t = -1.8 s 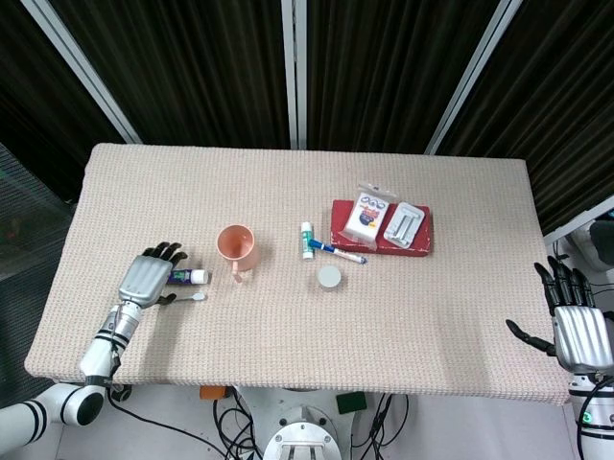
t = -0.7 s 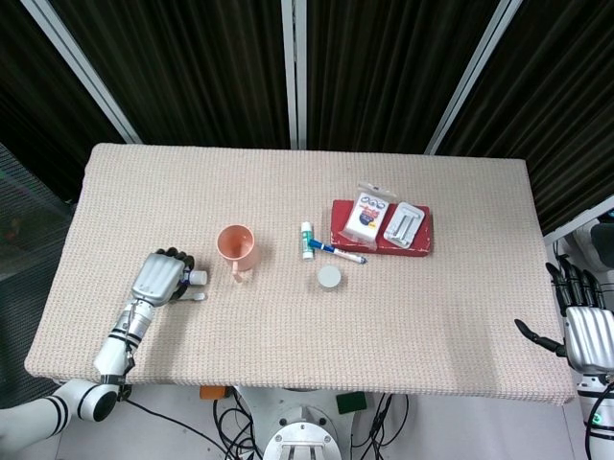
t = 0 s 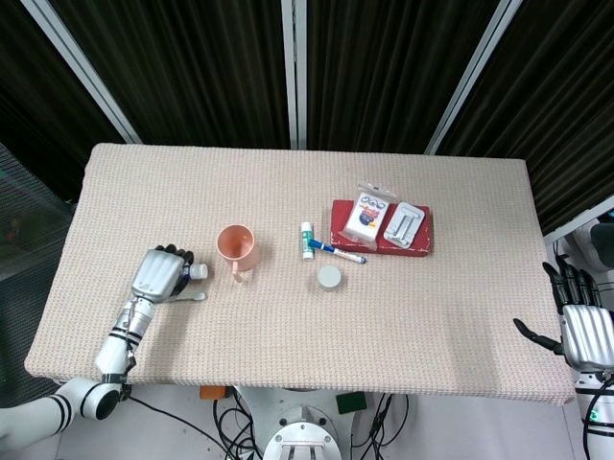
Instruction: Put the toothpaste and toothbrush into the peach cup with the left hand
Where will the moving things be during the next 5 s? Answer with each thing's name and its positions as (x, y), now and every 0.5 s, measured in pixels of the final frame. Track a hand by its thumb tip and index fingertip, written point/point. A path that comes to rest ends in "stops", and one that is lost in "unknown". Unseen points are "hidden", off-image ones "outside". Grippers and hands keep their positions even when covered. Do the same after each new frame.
purple toothpaste tube with white cap: (179, 272) (166, 245) (184, 228) (224, 226) (231, 224) (237, 236) (235, 240) (230, 240) stops
left robot hand: (188, 277)/(193, 260) (171, 251)/(171, 231) (186, 234)/(182, 211) (224, 229)/(220, 205) (232, 223)/(227, 201) (234, 239)/(235, 215) (231, 244)/(232, 220) (227, 248)/(230, 220) (206, 242)/(204, 208) (181, 279)/(184, 248) (166, 313)/(173, 289)
right robot hand: (514, 319)/(543, 263) (517, 319)/(548, 262) (520, 319)/(552, 262) (523, 319)/(555, 262) (522, 318)/(554, 263) (522, 318)/(554, 263) (522, 319)/(554, 263) (522, 319)/(554, 263) (526, 316)/(559, 258) (530, 313)/(567, 254) (532, 313)/(570, 254)

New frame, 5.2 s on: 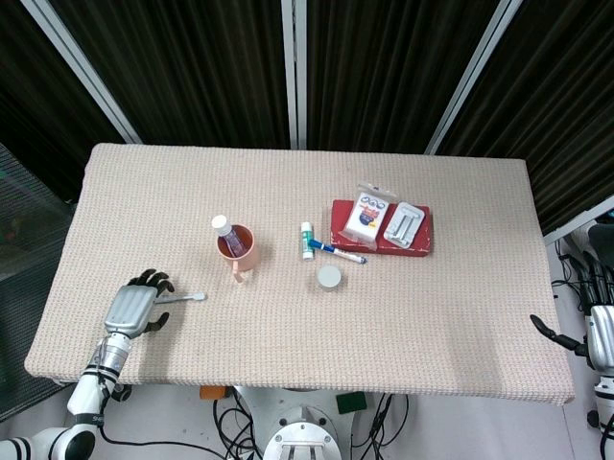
white toothbrush: (166, 300) (166, 300) (166, 301) (166, 302) (166, 303) (165, 300) (164, 290) (163, 273) (164, 234) (209, 228) (231, 226)
left robot hand: (168, 313)/(174, 290) (169, 308)/(172, 292) (167, 302)/(169, 296) (167, 303)/(169, 297) (167, 304)/(169, 298) (167, 302)/(168, 296) (165, 293)/(166, 285) (163, 276)/(163, 268) (163, 239)/(165, 232) (206, 231)/(208, 223) (228, 227)/(229, 219)

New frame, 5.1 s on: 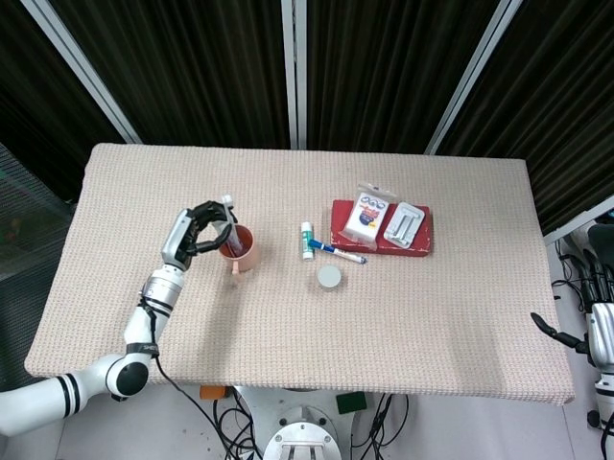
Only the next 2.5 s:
white toothbrush: (233, 225) (233, 227) (231, 227) (232, 228) (247, 233) (246, 233)
left robot hand: (230, 226)/(231, 218) (231, 225)/(231, 217) (229, 225)/(229, 217) (229, 227)/(228, 218) (222, 222)/(227, 196) (186, 252)/(177, 207)
right robot hand: (531, 313)/(569, 255) (531, 314)/(567, 255) (531, 314)/(566, 255) (529, 313)/(564, 255) (529, 312)/(564, 254) (546, 318)/(586, 262)

